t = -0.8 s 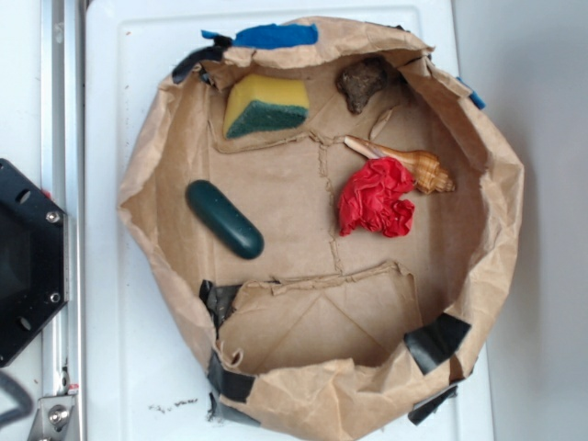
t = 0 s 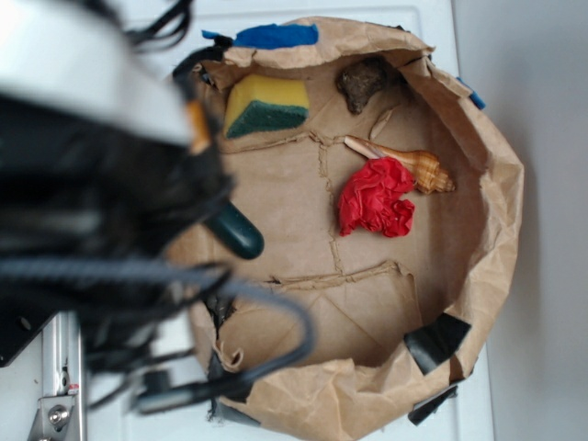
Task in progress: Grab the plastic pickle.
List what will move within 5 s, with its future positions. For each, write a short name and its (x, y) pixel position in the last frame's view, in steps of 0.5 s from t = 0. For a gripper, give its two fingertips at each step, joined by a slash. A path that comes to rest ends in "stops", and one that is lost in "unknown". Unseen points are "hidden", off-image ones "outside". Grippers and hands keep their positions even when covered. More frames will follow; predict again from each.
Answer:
dark green plastic pickle: (224, 219) (224, 219) (224, 219) (224, 219) (224, 219) (224, 219) hidden hidden (233, 197) (278, 175) (323, 152)
black robot gripper: (179, 147)/(129, 276) (294, 132)/(240, 256) (317, 135)/(259, 256) (300, 148)/(250, 254) (278, 154)/(237, 243) (250, 163)/(216, 236) (238, 170)/(209, 229) (233, 178)/(215, 216) (238, 178)/(221, 214) (287, 152)/(266, 194) (333, 127)/(310, 175)

